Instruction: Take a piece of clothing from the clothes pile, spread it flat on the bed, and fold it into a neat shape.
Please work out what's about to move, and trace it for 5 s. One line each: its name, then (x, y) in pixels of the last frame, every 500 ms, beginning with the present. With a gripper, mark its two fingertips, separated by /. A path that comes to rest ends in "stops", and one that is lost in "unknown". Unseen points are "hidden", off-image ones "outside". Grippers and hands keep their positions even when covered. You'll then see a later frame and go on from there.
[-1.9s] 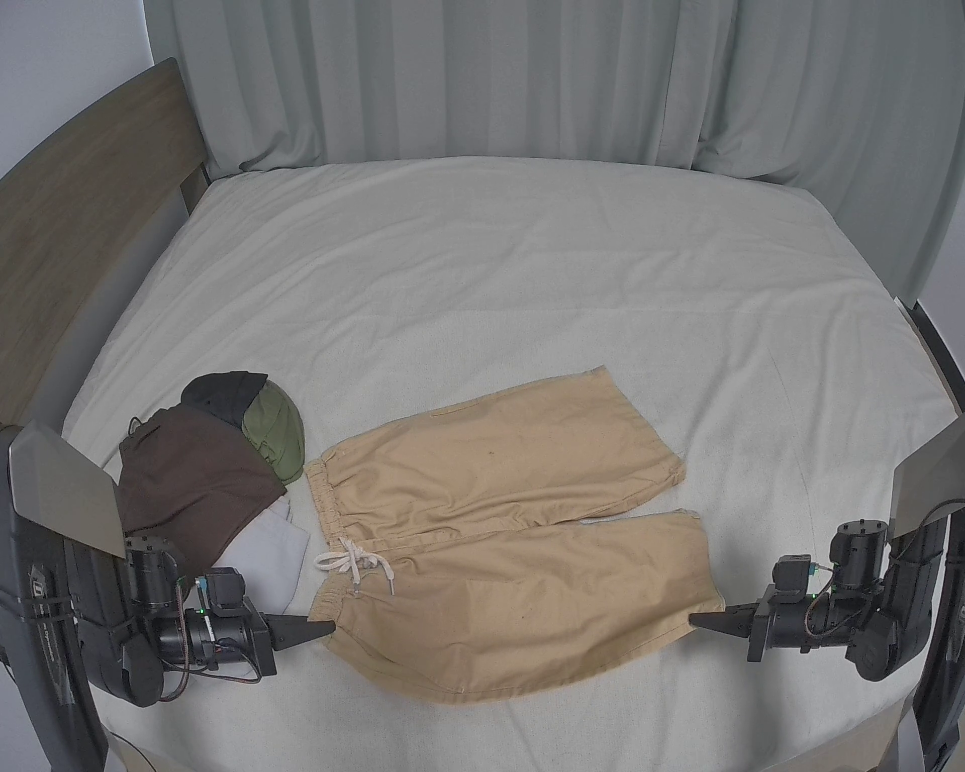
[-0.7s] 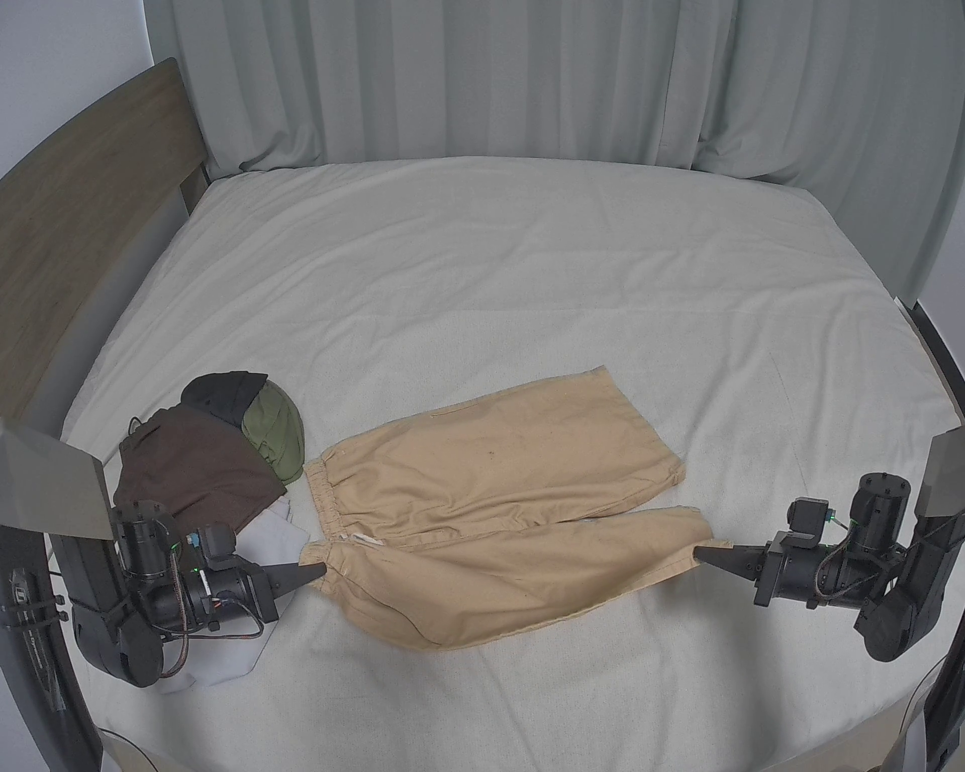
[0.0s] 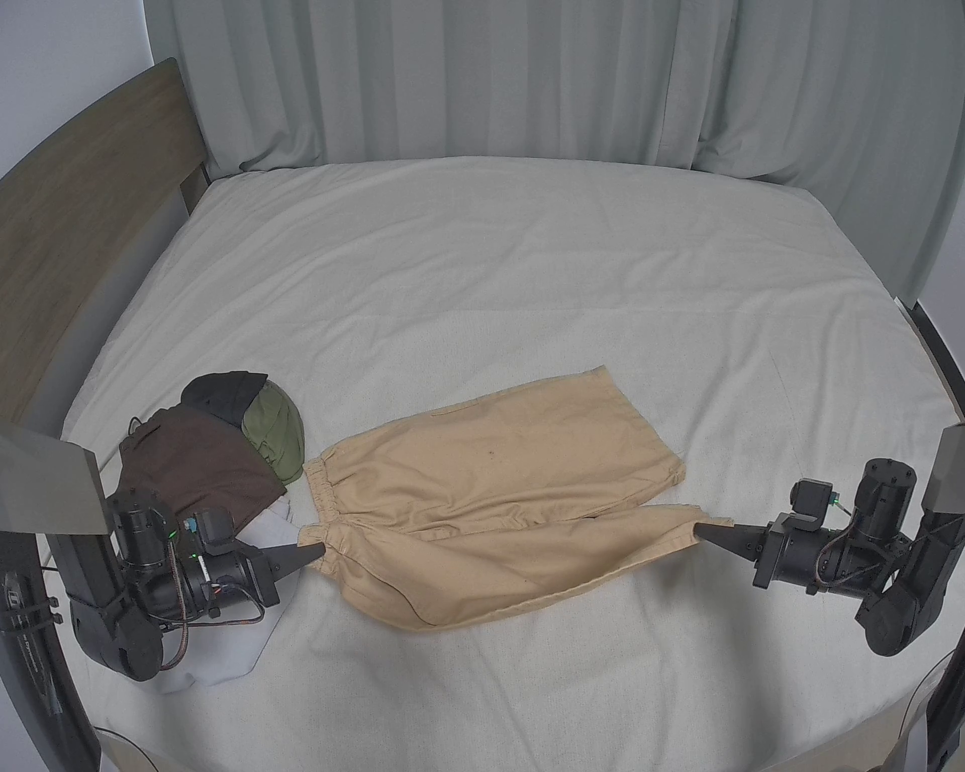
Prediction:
tan drawstring shorts: (502, 501) (502, 495) (502, 486) (503, 478) (506, 473) (509, 468) stops
robot's left gripper: (320, 548)/(323, 550) (316, 540)/(319, 541) (313, 530)/(316, 530) (311, 523)/(314, 524) (308, 511)/(311, 511) (305, 502)/(309, 502) (303, 492)/(306, 492) (303, 487)/(306, 487) (311, 483)/(314, 482) (315, 490)/(318, 488) (298, 490)/(329, 473)
robot's right gripper: (697, 525)/(699, 524) (698, 517)/(700, 516) (697, 489)/(698, 488) (687, 452)/(689, 451) (674, 425)/(676, 425) (669, 399)/(671, 399) (666, 362)/(668, 362) (654, 358)/(656, 358) (644, 360)/(646, 360) (635, 363)/(637, 363) (621, 363)/(646, 364)

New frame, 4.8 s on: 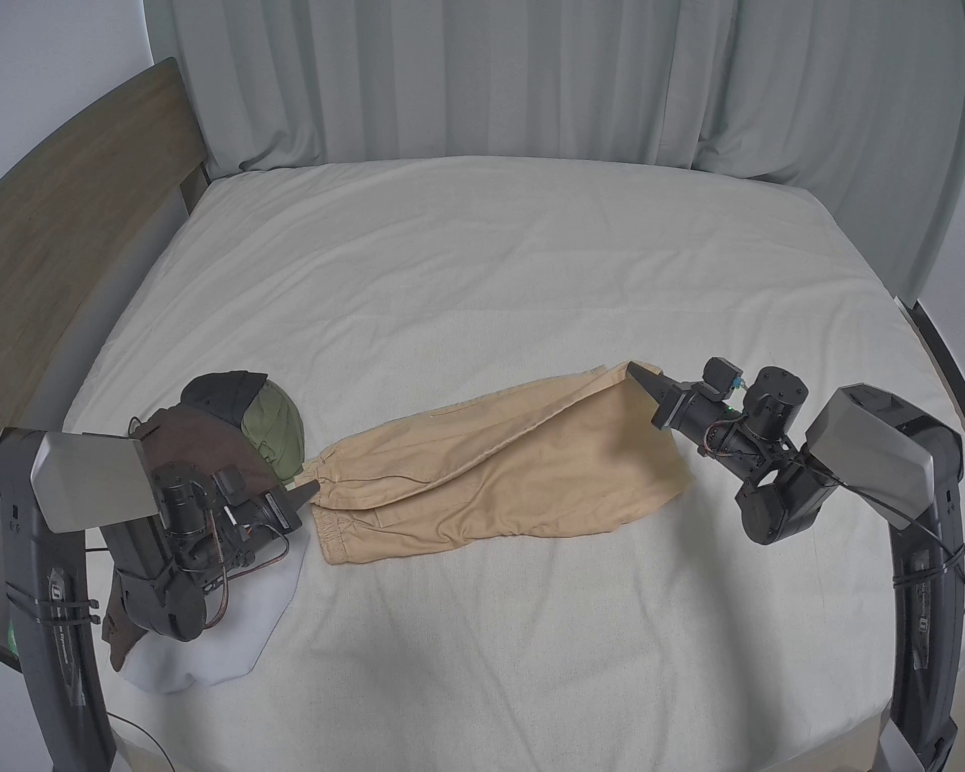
robot's left gripper: (313, 488)/(317, 486) (285, 479)/(321, 454) (280, 467)/(314, 440) (272, 447)/(306, 418) (271, 442)/(304, 413) (270, 440)/(303, 410) (270, 437)/(304, 408) (292, 445)/(326, 416) (298, 451)/(334, 423) stops
robot's right gripper: (632, 365)/(634, 365) (609, 368)/(647, 370) (585, 388)/(624, 388) (532, 410)/(574, 409) (486, 401)/(533, 398) (483, 399)/(530, 400) (503, 432)/(550, 432) (535, 472)/(583, 470) (565, 510)/(611, 510) (578, 541)/(624, 543) (570, 530)/(614, 536)

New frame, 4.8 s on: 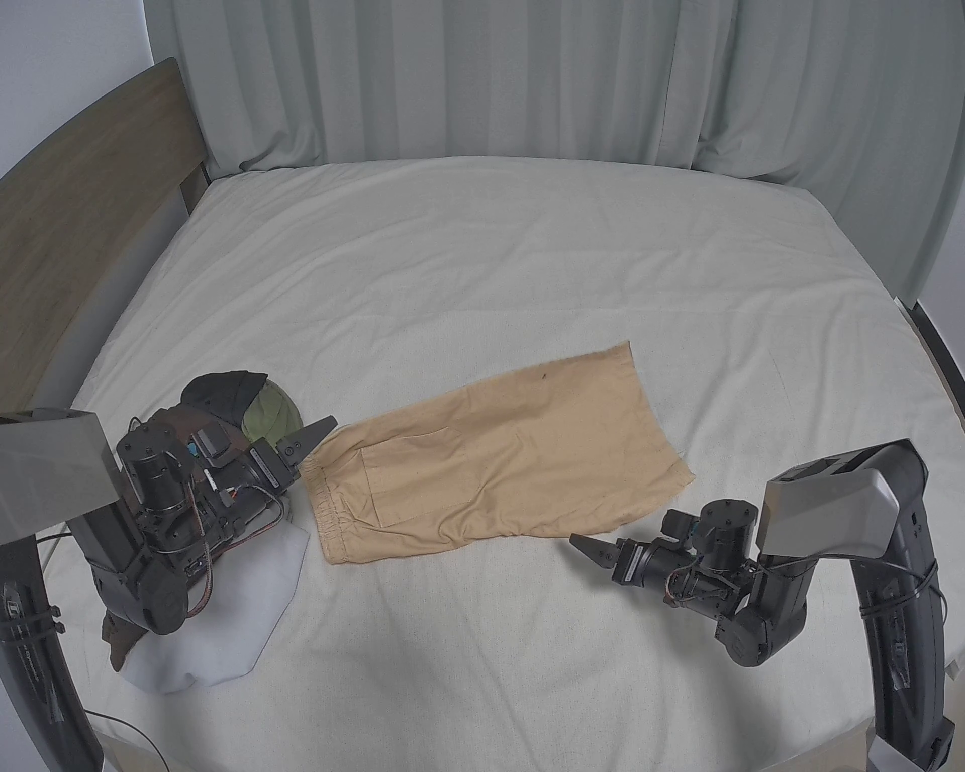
tan drawstring shorts: (504, 460) (503, 460) (502, 460) (502, 460) (509, 475) (521, 498) (534, 521) (541, 533) stops
robot's left gripper: (298, 452)/(334, 425) (298, 451)/(334, 424) (299, 450)/(334, 422) (302, 451)/(337, 423) (304, 454)/(340, 428) (307, 456)/(344, 431) (308, 457)/(346, 434) (308, 457)/(346, 434) (307, 458)/(346, 437) (311, 465)/(350, 448) (309, 469)/(350, 459)
robot's right gripper: (575, 534)/(619, 539) (559, 515)/(600, 526) (549, 496)/(588, 512) (567, 507)/(570, 509) (577, 522)/(580, 523) (603, 545)/(606, 546) (624, 579)/(627, 580) (627, 593)/(630, 594) (602, 622)/(650, 631) (582, 667)/(629, 660) (587, 618)/(620, 592)

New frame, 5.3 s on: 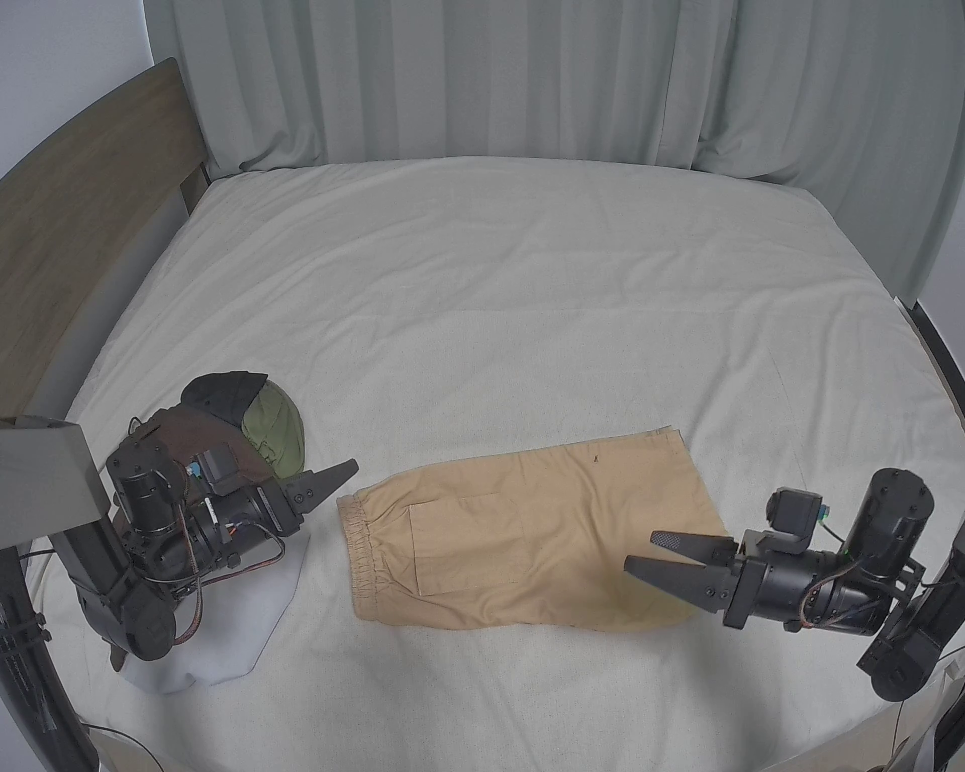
robot's left gripper: (313, 476)/(355, 469) (325, 496)/(367, 489) (336, 526)/(379, 520) (345, 553)/(388, 546) (350, 559)/(394, 550) (364, 558)/(405, 539) (367, 558)/(408, 540) (367, 559)/(408, 541) (383, 553)/(388, 551) (378, 551)/(384, 548) (367, 550)/(372, 547)
robot's right gripper: (628, 560)/(654, 534) (672, 503)/(689, 480) (677, 492)/(695, 473) (669, 504)/(689, 484) (664, 511)/(685, 491) stops

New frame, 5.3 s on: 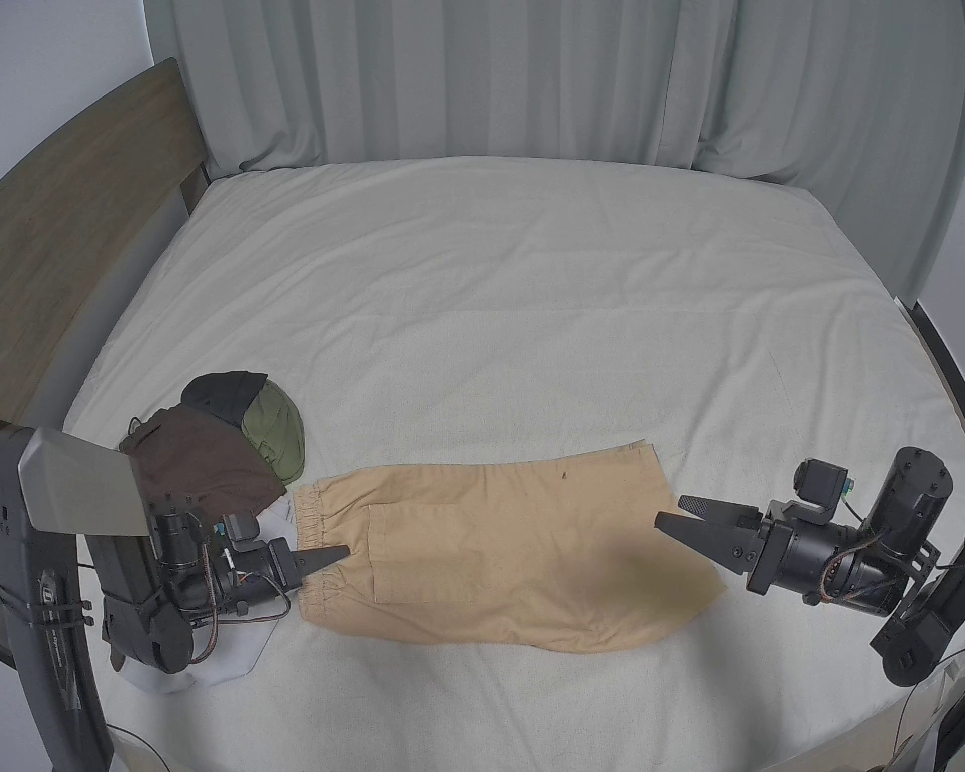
tan drawstring shorts: (510, 549) (489, 554) (483, 556) (488, 554) (495, 554) (504, 555) (515, 556) (527, 557) (537, 558) (548, 559) (558, 559)
robot's left gripper: (345, 554)/(348, 552) (315, 546)/(317, 544) (314, 539)/(317, 538) (329, 527)/(331, 526) (346, 517)/(349, 516) (366, 520)/(370, 519) (388, 531)/(392, 530) (415, 537)/(420, 536) (434, 525)/(439, 523) (459, 521)/(464, 520) (501, 527)/(506, 526)
robot's right gripper: (660, 516)/(682, 498) (661, 516)/(683, 498) (662, 519)/(684, 500) (668, 514)/(690, 496) (672, 510)/(694, 493) (670, 514)/(692, 496) (671, 515)/(693, 496) (672, 513)/(694, 495) (672, 511)/(694, 494) (674, 507)/(696, 491) (678, 501)/(699, 486)

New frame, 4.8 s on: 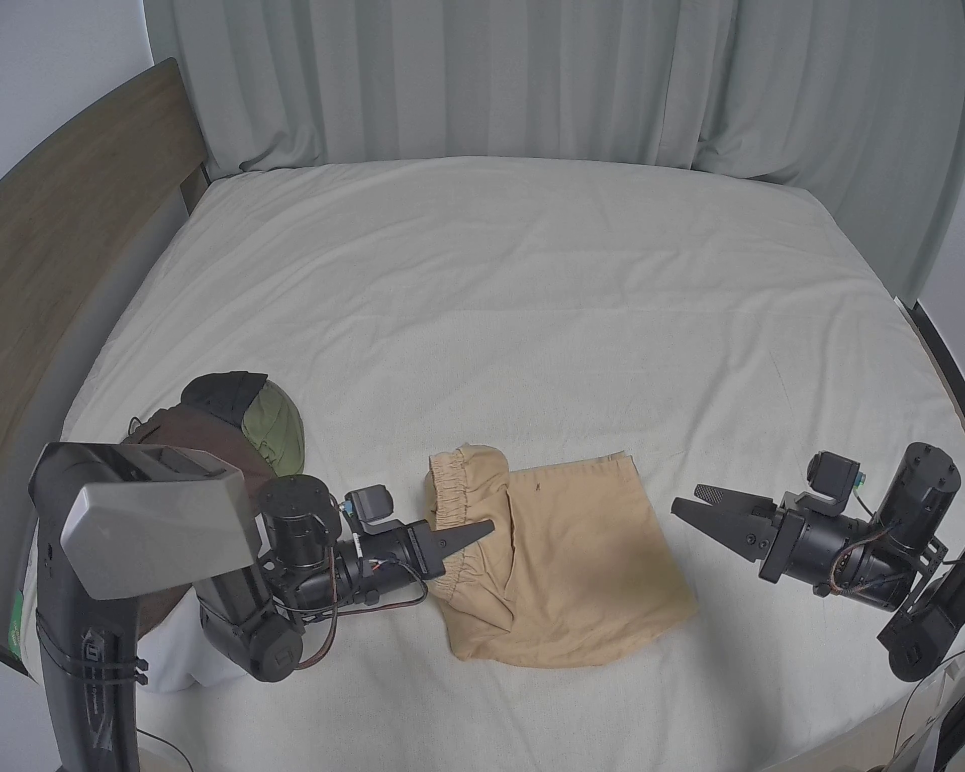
robot's left gripper: (486, 528)/(491, 527) (525, 533)/(530, 531) (554, 540)/(559, 538) (560, 542)/(566, 540) (555, 550)/(596, 532) (530, 544)/(575, 531) (428, 517)/(477, 529) (368, 499)/(417, 526) stops
robot's right gripper: (677, 502)/(699, 487) (679, 498)/(700, 483) (680, 496)/(702, 482) (678, 495)/(700, 482) (678, 492)/(701, 480) (654, 530)/(682, 520) (630, 579)/(668, 571) (630, 610)/(672, 601) (617, 609)/(660, 606) (614, 596)/(641, 599) (639, 580)/(645, 581)

